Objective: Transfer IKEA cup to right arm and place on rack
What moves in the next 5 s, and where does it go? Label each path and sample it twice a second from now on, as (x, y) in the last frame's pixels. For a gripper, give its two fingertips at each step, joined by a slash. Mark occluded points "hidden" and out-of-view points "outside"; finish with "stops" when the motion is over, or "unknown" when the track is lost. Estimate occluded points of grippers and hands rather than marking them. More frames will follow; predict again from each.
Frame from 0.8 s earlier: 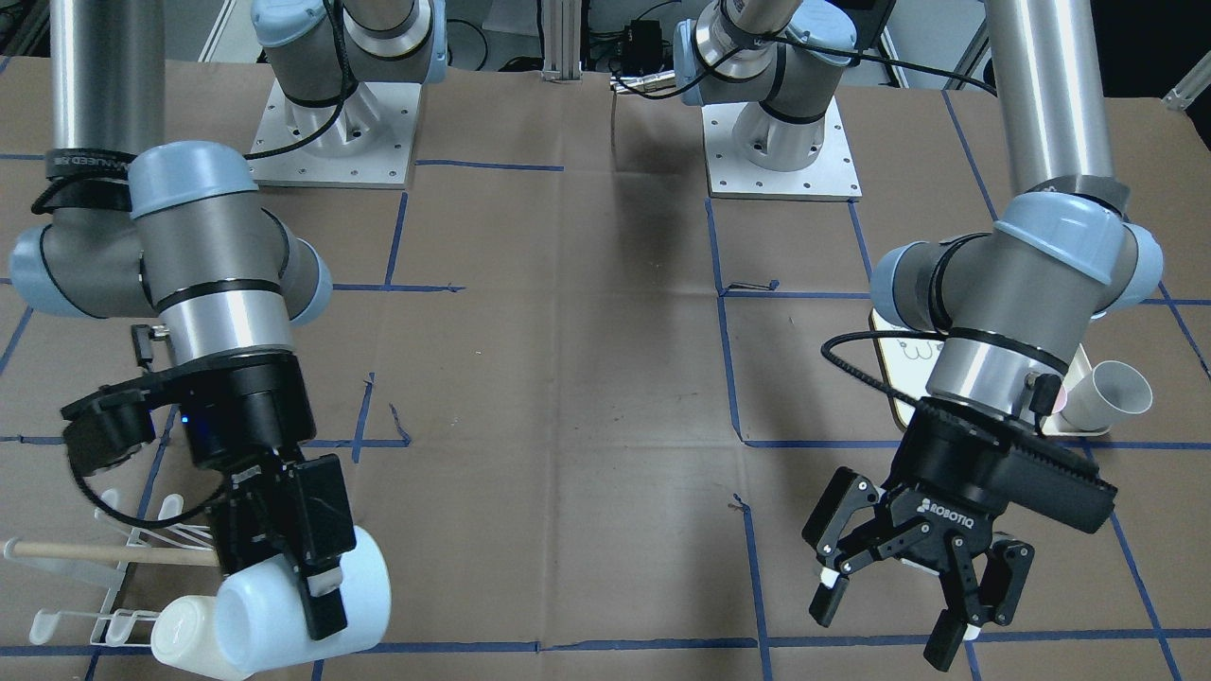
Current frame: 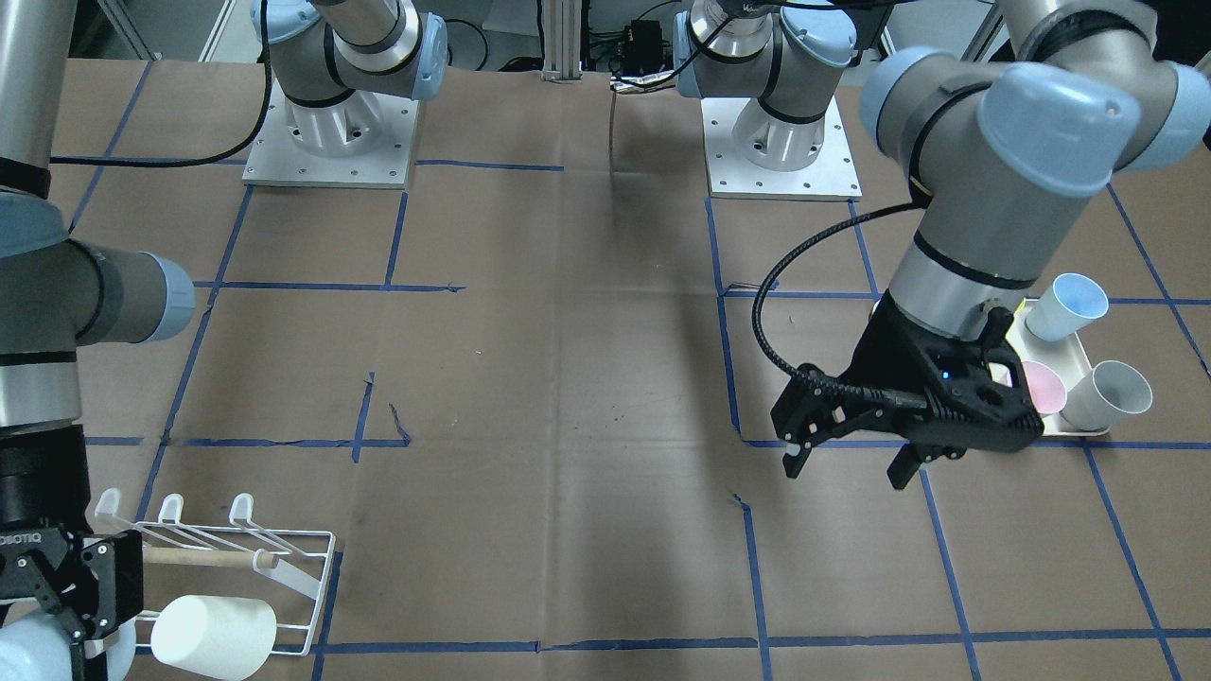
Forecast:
pale blue cup: (57, 653) (27, 641) (16, 629) (17, 618) (56, 612) (67, 611) stops
robot's left gripper: (897, 421)/(803, 414) (886, 294)/(798, 289) (879, 280)/(792, 275) (896, 277)/(807, 274) (902, 278)/(812, 276) (904, 281)/(812, 279) (903, 281)/(812, 280) stops
robot's right gripper: outside (18, 674)/outside (45, 654)/outside (70, 630)/outside (63, 631)/outside (56, 636)/outside (18, 650)/outside (30, 615)/outside (229, 462)/(111, 479) (399, 336)/(294, 339) (393, 211)/(296, 210)

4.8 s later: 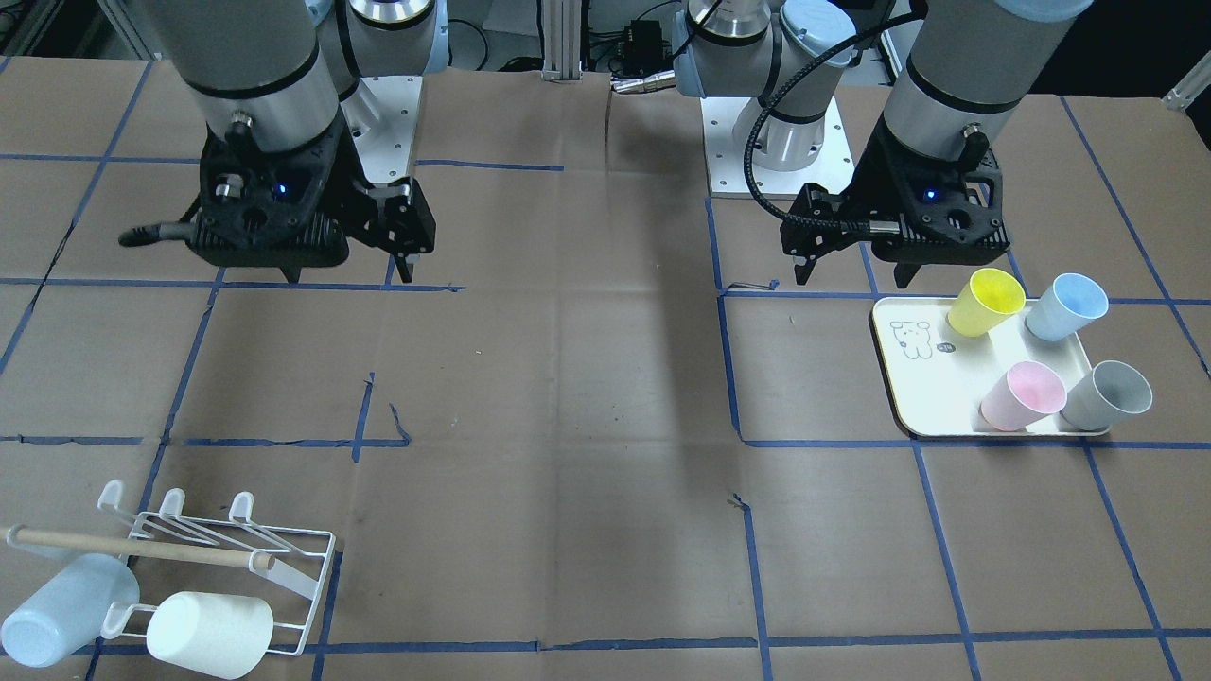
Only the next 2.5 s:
robot's right gripper: (401, 252)/(301, 252) (378, 188)/(286, 186) stops

